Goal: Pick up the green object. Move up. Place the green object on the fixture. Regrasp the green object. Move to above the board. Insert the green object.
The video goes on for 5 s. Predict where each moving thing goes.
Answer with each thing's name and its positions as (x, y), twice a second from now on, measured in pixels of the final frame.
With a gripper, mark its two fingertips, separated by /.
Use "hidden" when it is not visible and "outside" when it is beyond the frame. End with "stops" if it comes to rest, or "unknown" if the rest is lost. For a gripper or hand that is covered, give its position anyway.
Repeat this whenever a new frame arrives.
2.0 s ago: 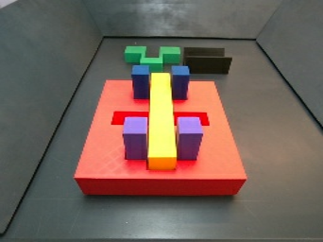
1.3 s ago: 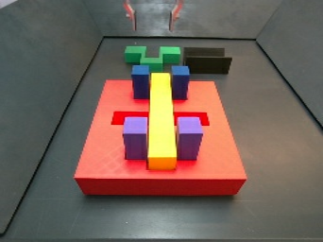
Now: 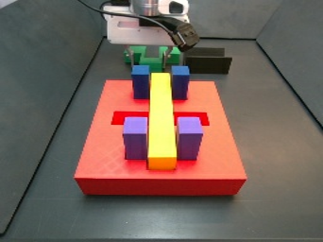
green arch-shaped block: (152, 58) (148, 58) (147, 57) (146, 51) (145, 46) (146, 40) (155, 30) (167, 21) (179, 13) (182, 13) (194, 14)
gripper: (163, 66)/(134, 66) (154, 69)/(141, 68) (154, 67)/(141, 67) (152, 69)/(138, 69) (151, 70)/(138, 69) (151, 53)/(137, 52) (162, 38)/(147, 38) (179, 19)/(164, 20) (188, 12)/(172, 16) (192, 11)/(177, 14) (203, 11)/(187, 14)

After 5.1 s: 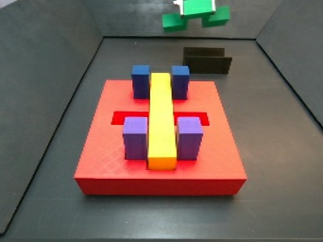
green arch-shaped block: (196, 15) (206, 31) (211, 44) (212, 49) stops
gripper: (205, 12)/(189, 15) (218, 28)/(202, 30) (223, 42)/(208, 43) (223, 48)/(208, 49) (233, 42)/(200, 44) (240, 17)/(203, 19) (241, 19)/(204, 18) (248, 18)/(210, 14) (262, 17)/(221, 12) (269, 30)/(228, 23) (260, 40)/(221, 37)

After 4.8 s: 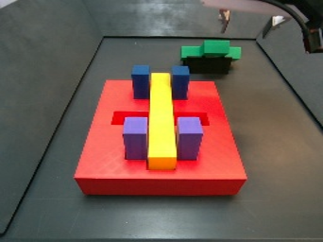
gripper: (264, 34)/(224, 29) (252, 41)/(216, 43) (246, 33)/(210, 37) (245, 35)/(208, 37) (236, 37)/(201, 40) (229, 47)/(196, 46) (234, 50)/(202, 48) (232, 51)/(201, 48) (230, 49)/(198, 46) (222, 49)/(203, 47) (220, 49)/(206, 48)

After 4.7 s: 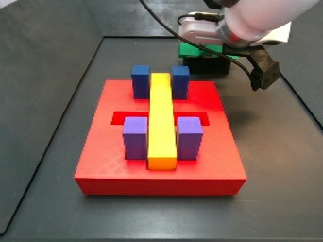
green arch-shaped block: (209, 47) (209, 48) (212, 40) (219, 20) (227, 1) hidden hidden hidden (208, 1) (190, 25) (171, 49)
gripper: (220, 49)/(206, 47) (218, 49)/(204, 47) (220, 47)/(206, 46) (225, 40)/(210, 39) outside outside outside outside outside outside (189, 25)/(160, 24)

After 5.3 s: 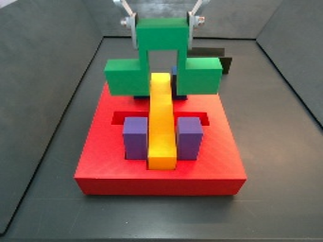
green arch-shaped block: (163, 61) (161, 74) (161, 80) (162, 83) (162, 87) (161, 90) (160, 93) (158, 95) (161, 97) (161, 96) (161, 93)
gripper: (176, 45)/(148, 45) (173, 58)/(146, 59) (175, 66)/(149, 68) (167, 72)/(141, 73) (175, 72)/(149, 73) (174, 76)/(149, 77) (172, 78)/(147, 79) (169, 81)/(144, 82) (173, 83)/(149, 83) (173, 83)/(149, 83) (173, 78)/(149, 78)

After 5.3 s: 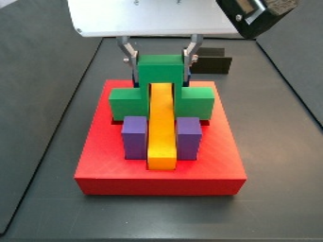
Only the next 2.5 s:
green arch-shaped block: (161, 91) (160, 93) (159, 95) (158, 97) (159, 102) (161, 109)
gripper: (173, 77)/(148, 78) (171, 79)/(146, 80) (171, 80)/(147, 81) (169, 84)/(145, 85) (170, 89)/(146, 90) (172, 103)/(150, 103)

